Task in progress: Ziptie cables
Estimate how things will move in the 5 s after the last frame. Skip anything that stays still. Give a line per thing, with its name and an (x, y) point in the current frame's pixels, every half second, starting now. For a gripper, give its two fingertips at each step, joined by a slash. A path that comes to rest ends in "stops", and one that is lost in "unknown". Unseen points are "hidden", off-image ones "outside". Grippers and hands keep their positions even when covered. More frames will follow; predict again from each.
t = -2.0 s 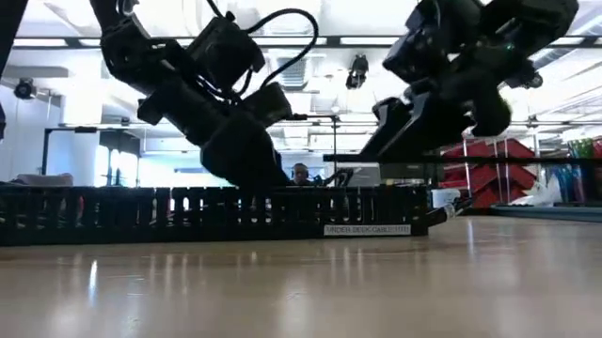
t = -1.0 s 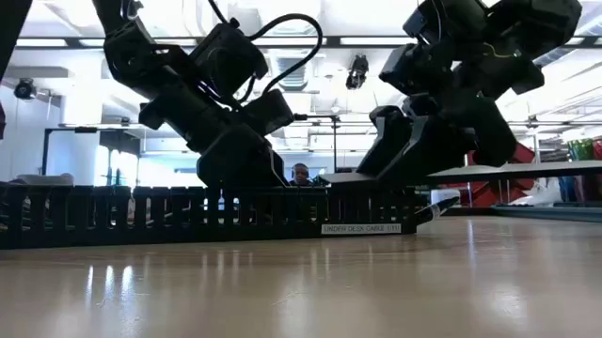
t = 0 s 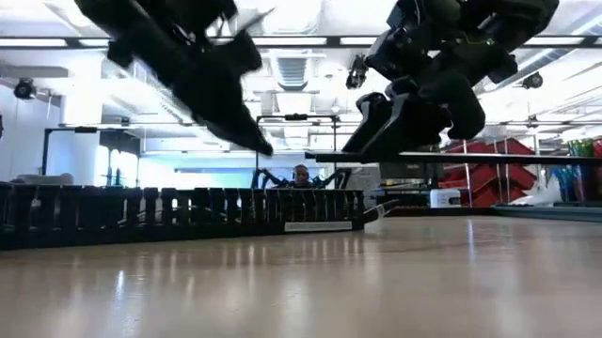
long black raceway cover: (453, 159) (453, 159) (455, 162) (451, 166) (440, 171) (435, 176) (426, 187) stops
left gripper: (269, 156)/(273, 151) (262, 183)/(281, 177) (249, 228)/(262, 217) (265, 230)/(266, 219) stops
right gripper: (359, 161)/(340, 155) (355, 163)/(339, 157) (355, 167)/(339, 161) (351, 172)/(334, 165) (340, 180)/(324, 173) (333, 181)/(318, 174) (326, 192)/(310, 186) (320, 193)/(308, 187) (326, 195)/(311, 188) (331, 188)/(315, 180) (309, 154)/(306, 147)

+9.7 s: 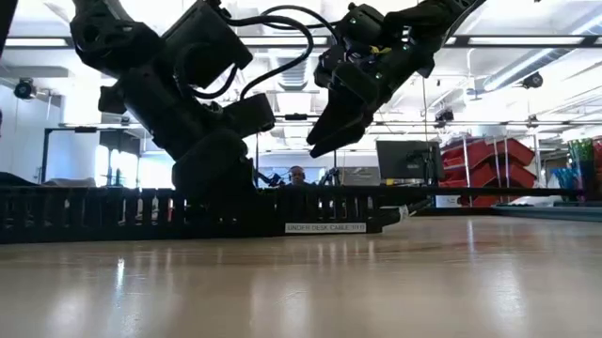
black slotted cable raceway: (190, 213) (191, 209) (191, 204) (192, 200) (189, 207) (186, 213) stops
long black raceway cover: (427, 191) (426, 184) (426, 178) (425, 172) (423, 182) (421, 191) (422, 191) (425, 191) (421, 190) (415, 190) (409, 190)
bundle of cables: (203, 214) (204, 210) (204, 206) (205, 202) (202, 209) (199, 215) stops
left gripper: (274, 230)/(273, 219) (275, 224)/(276, 213) (276, 218)/(280, 207) (277, 212)/(283, 202) (249, 198)/(254, 190) (223, 194)/(227, 187) (209, 225)/(212, 211) (216, 228)/(217, 215) (213, 229)/(215, 216) (208, 230)/(211, 217) (203, 230)/(207, 217)
right gripper: (313, 157)/(309, 143) (309, 151)/(303, 136) (304, 145)/(297, 130) (299, 139)/(291, 123) (290, 123)/(285, 105) (285, 117)/(285, 100) (297, 151)/(298, 144) (309, 186)/(299, 180) (303, 193)/(294, 188) (293, 193)/(288, 187) (283, 193)/(282, 187)

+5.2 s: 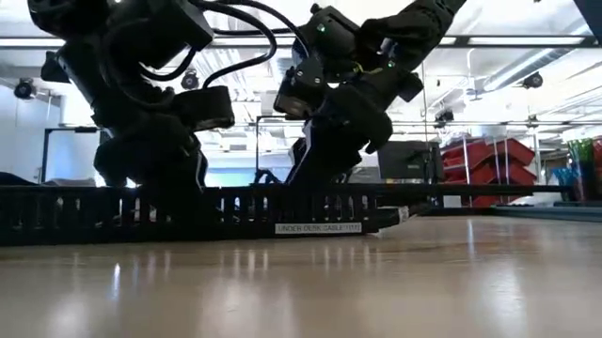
black slotted cable raceway: (188, 214) (191, 214) (196, 214) (200, 214) (203, 214) (205, 215) (210, 215) (214, 215) (217, 215) (216, 215) (223, 208)
long black raceway cover: (409, 190) (414, 190) (414, 188) (411, 188) (401, 188) (402, 188) (404, 189) (407, 189) (414, 189) (408, 189) (415, 177)
bundle of cables: (202, 216) (206, 216) (212, 216) (216, 216) (220, 216) (222, 217) (227, 217) (231, 217) (235, 217) (233, 217) (240, 210)
left gripper: (206, 230)/(209, 217) (212, 230)/(214, 217) (226, 229)/(225, 217) (234, 229)/(232, 217) (237, 230)/(235, 217) (211, 232)/(210, 218) (200, 234)/(199, 219) (205, 234)/(204, 219) (211, 234)/(209, 219) (220, 232)/(217, 218) (233, 225)/(230, 212)
right gripper: (284, 192)/(283, 187) (293, 193)/(284, 188) (283, 192)/(283, 186) (281, 192)/(278, 187) (256, 192)/(260, 186) (263, 192)/(265, 187) (275, 192)/(269, 187) (289, 192)/(273, 187) (284, 192)/(277, 187) (276, 192)/(275, 187) (271, 184)/(269, 178)

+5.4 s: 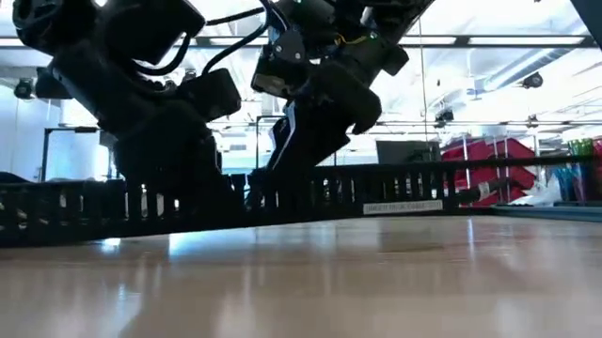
black slotted cable raceway: (228, 202) (229, 215) (227, 215) (229, 215) (230, 215) (232, 215) (249, 201) (260, 204) (265, 213) stops
long black raceway cover: (420, 167) (423, 189) (418, 189) (416, 189) (414, 189) (412, 189) (400, 178) (400, 181) (405, 188) stops
bundle of cables: (245, 204) (248, 217) (245, 217) (247, 217) (249, 217) (251, 217) (256, 203) (261, 207) (264, 216) stops
left gripper: (243, 220)/(241, 207) (241, 219)/(240, 207) (208, 224)/(209, 211) (211, 225)/(212, 212) (215, 225)/(216, 212) (218, 225)/(219, 212) (231, 209)/(231, 197) (222, 200)/(221, 191) (208, 196)/(207, 190) (202, 204)/(201, 196) (191, 230)/(189, 214)
right gripper: (267, 177)/(264, 172) (266, 191)/(262, 185) (279, 192)/(272, 186) (276, 192)/(269, 186) (272, 192)/(266, 186) (269, 192)/(262, 186) (248, 181)/(250, 175) (246, 182)/(250, 177) (254, 188)/(256, 183) stops

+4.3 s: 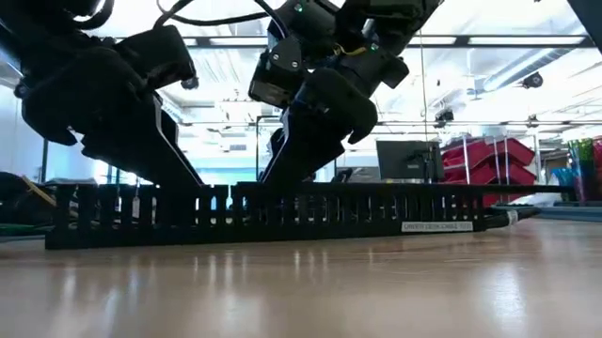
black slotted cable raceway: (267, 213) (264, 213) (258, 210) (247, 201) (258, 211) (258, 212) (261, 211) stops
long black raceway cover: (404, 189) (401, 189) (396, 183) (388, 168) (397, 187) (386, 186) (369, 184) (361, 183) (357, 185) stops
bundle of cables: (264, 216) (262, 216) (257, 213) (250, 204) (258, 214) (258, 214) (261, 213) stops
left gripper: (207, 193)/(206, 189) (195, 219)/(194, 207) (187, 241)/(185, 222) (192, 245)/(190, 223) (198, 244)/(196, 223) (199, 244)/(196, 223) (201, 244)/(198, 223) (190, 235)/(190, 217) (156, 212)/(165, 202) (122, 189)/(141, 187) (101, 182)/(127, 182)
right gripper: (258, 189)/(259, 184) (257, 189)/(259, 184) (252, 186)/(255, 181) (238, 178)/(244, 172) (250, 187)/(252, 182) (234, 186)/(239, 182) (205, 186)/(212, 181) (193, 185)/(200, 180) (202, 185)/(208, 180) (211, 184)/(216, 180) (216, 183)/(221, 179)

